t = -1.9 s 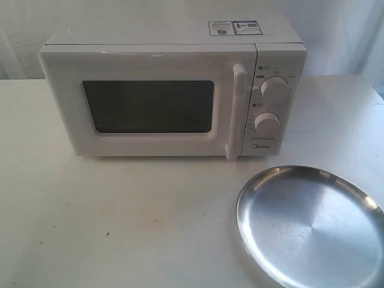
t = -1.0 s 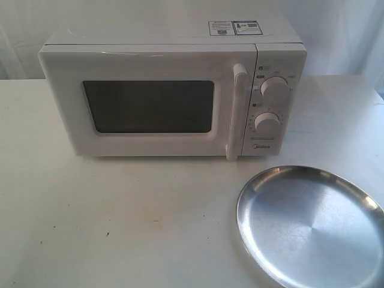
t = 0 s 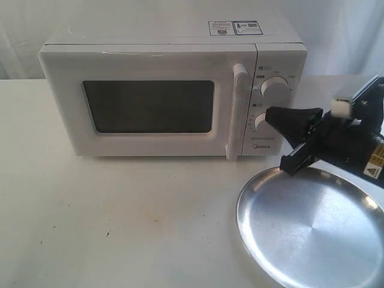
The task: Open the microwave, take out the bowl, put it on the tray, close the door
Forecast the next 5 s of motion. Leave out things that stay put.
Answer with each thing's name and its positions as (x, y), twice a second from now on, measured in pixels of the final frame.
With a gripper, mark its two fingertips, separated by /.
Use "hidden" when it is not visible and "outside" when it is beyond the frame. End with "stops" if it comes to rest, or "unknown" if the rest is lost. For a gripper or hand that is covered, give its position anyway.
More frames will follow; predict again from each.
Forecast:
white microwave door: (151, 101) (151, 101) (151, 101) (151, 101) (151, 101) (151, 101) (149, 111) (148, 125) (148, 125) (147, 126) (146, 128)
robot's right gripper: (239, 127)/(239, 127) (208, 147)/(217, 131) (194, 138)/(205, 120) (197, 134)/(202, 126) (197, 140)/(201, 132) (197, 143)/(201, 134) (185, 207)/(185, 197) (186, 205)/(186, 195) (191, 217)/(192, 193) (191, 221)/(192, 194) (200, 236)/(200, 210)

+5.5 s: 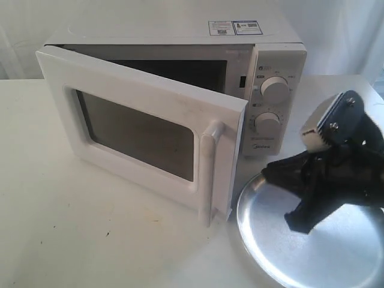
white microwave door: (145, 130) (144, 131) (123, 154) (66, 171) (40, 177) stops
cream bowl: hidden hidden (168, 106) (168, 106) (168, 106) (168, 106) (168, 106) (171, 100) (181, 85) hidden hidden
robot's right gripper: (256, 174)/(257, 172) (238, 128)/(238, 128) (191, 200)/(191, 200) (164, 162)/(164, 161) (130, 127)/(134, 116) (127, 146)/(137, 116) (116, 140)/(122, 117) (125, 145)/(126, 138) (123, 125)/(124, 123) (228, 200)/(229, 198) (272, 243)/(274, 241)

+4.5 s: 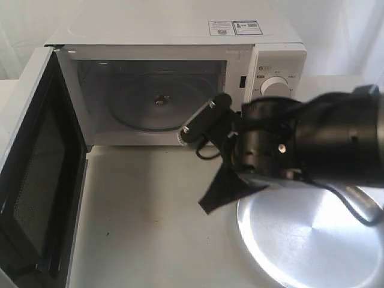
white microwave door: (40, 177) (40, 177) (40, 177) (40, 177) (40, 177) (40, 177) (40, 177) (69, 179) (136, 117) hidden hidden
robot's right gripper: (228, 200)/(229, 198) (272, 243)/(274, 241) (253, 241)/(277, 218) (114, 217)/(114, 216) outside outside outside outside (159, 91)/(159, 91) (74, 76)/(74, 76) outside

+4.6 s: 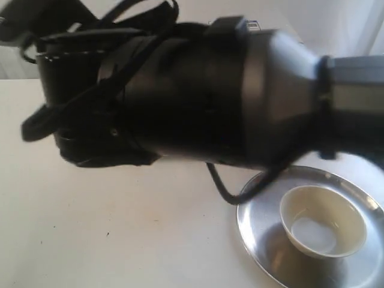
robot's right gripper: outside outside (149, 201)/(149, 201) (227, 160)/(227, 160) outside outside outside outside outside stops

